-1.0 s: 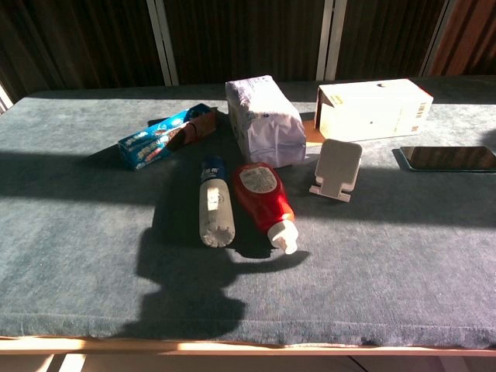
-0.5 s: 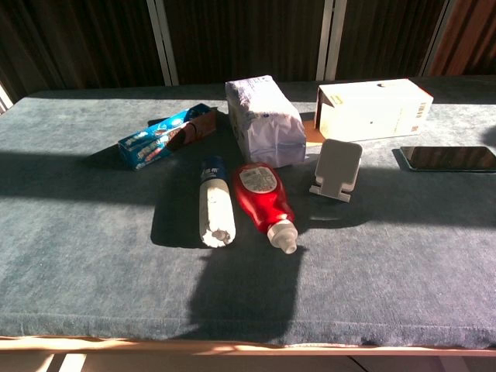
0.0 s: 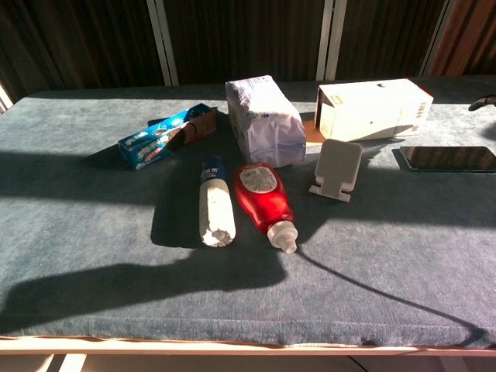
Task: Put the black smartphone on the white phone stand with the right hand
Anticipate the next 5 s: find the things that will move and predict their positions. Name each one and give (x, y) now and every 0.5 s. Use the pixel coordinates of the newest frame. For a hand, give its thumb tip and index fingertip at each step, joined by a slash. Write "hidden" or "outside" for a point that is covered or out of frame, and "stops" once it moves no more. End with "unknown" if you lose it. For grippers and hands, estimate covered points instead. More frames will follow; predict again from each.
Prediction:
black smartphone: (450, 159) (450, 159) (450, 159) (449, 161) (447, 165) (444, 168) (446, 160) (450, 142) (437, 115) (412, 104) (381, 108)
right robot hand: (494, 143)/(470, 109) (479, 179)/(449, 146) (475, 181)/(445, 151) (475, 182)/(445, 150) (472, 184)/(444, 153) (470, 188)/(441, 154) (469, 181)/(443, 144) (472, 164)/(446, 124) (462, 137)/(430, 95) (444, 115)/(396, 78) (418, 107)/(352, 86)

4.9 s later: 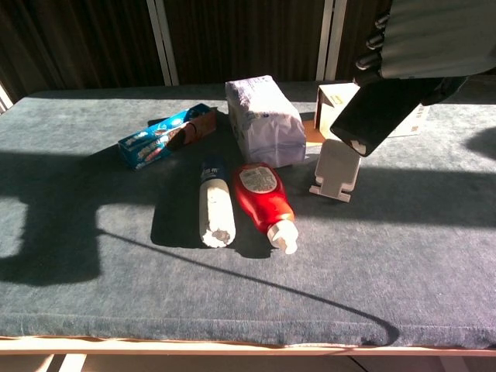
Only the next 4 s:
black smartphone: (384, 104) (367, 122) (362, 137) (359, 147) (356, 149) (355, 149) (354, 151) (359, 149) (360, 149)
white phone stand: (337, 170) (337, 170) (337, 170) (337, 171) (340, 171) (348, 172) (352, 174) (355, 173) (356, 173)
right robot hand: (423, 103)/(357, 82) (398, 122)/(334, 103) (391, 138)/(329, 118) (389, 147)/(327, 127) (386, 148)/(326, 129) (383, 147)/(326, 127) (383, 149)/(327, 129) (389, 149)/(328, 129) (394, 141)/(311, 108)

